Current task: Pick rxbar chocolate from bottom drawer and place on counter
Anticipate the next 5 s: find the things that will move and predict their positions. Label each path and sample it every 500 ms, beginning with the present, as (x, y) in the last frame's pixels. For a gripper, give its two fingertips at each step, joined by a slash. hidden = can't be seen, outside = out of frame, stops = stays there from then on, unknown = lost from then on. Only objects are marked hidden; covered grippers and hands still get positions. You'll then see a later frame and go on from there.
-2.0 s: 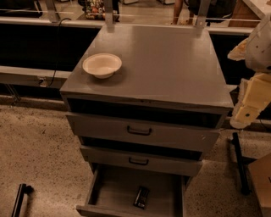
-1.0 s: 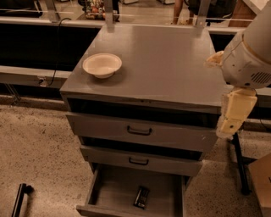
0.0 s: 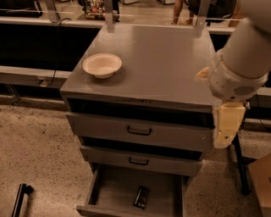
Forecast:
robot gripper: (196, 78)/(221, 146) (187, 100)/(223, 164) (175, 120)/(215, 181) (163, 138)/(202, 197) (155, 140)/(194, 198) (144, 156)/(182, 209) (134, 168)/(171, 215) (139, 166)/(175, 215) (139, 174)/(177, 215) (134, 171)/(170, 212) (130, 168)/(163, 207)

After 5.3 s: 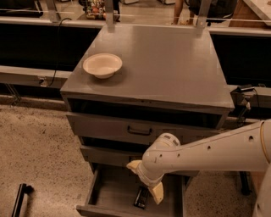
robot gripper: (127, 166)/(158, 203) (121, 169)/(151, 205) (116, 167)/(146, 201) (117, 172)/(146, 206) (119, 177)/(149, 209) (124, 173)/(151, 205) (126, 173)/(152, 204) (126, 175)/(154, 203) (127, 178)/(155, 203) (130, 181)/(158, 204) (130, 184)/(159, 205)

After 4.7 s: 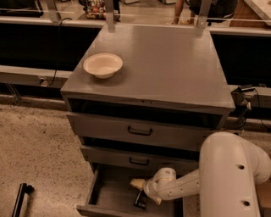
robot gripper: (131, 183)/(159, 204) (130, 185)/(159, 205) (130, 186)/(158, 205) (129, 188)/(158, 206) (129, 189)/(158, 206) (129, 189)/(158, 206) (130, 189)/(158, 206) (130, 190)/(158, 206) (131, 192)/(158, 206) (133, 194)/(152, 202) (135, 195)/(149, 201)

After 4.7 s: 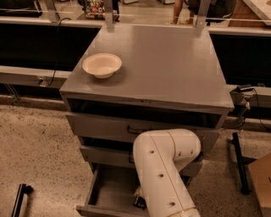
black rxbar chocolate bar: (141, 198) (142, 198) (143, 199) (148, 202) (150, 199) (152, 197) (149, 197) (147, 197) (149, 192) (151, 181) (151, 167)
robot gripper: (134, 195)/(150, 201) (135, 195)/(148, 201) (136, 196)/(146, 200) (141, 198)/(150, 203) (145, 195)/(152, 201) (148, 192)/(154, 199) (146, 192)/(151, 198) (145, 193)/(149, 198) (147, 188)/(150, 193) (149, 178)/(152, 182) (147, 163)/(150, 167)

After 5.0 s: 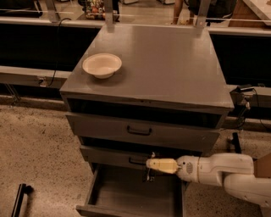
black rxbar chocolate bar: (151, 167) (153, 154) (156, 142) (157, 127) (156, 108) (157, 103) (158, 97) (158, 92) (154, 88) (151, 84) (154, 79)
robot gripper: (147, 163)/(150, 167) (149, 151)/(152, 155) (150, 139)/(153, 143) (151, 124)/(154, 129) (149, 105)/(152, 109) (150, 99)/(154, 103) (152, 93)/(156, 97) (152, 88)/(155, 92) (148, 84)/(151, 88) (145, 80)/(148, 84) (147, 75)/(151, 79)

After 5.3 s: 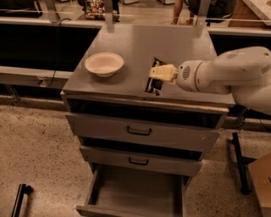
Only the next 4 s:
black rxbar chocolate bar: (156, 76) (163, 71) (169, 68) (173, 67) (174, 67) (176, 69) (176, 73) stops
robot gripper: (150, 72)/(154, 76) (156, 67)/(160, 71) (162, 65)/(166, 68) (166, 63)/(171, 66) (166, 63)/(171, 66) (169, 63)/(180, 63) (160, 60)/(193, 61) (156, 56)/(198, 59) (161, 50)/(202, 55)

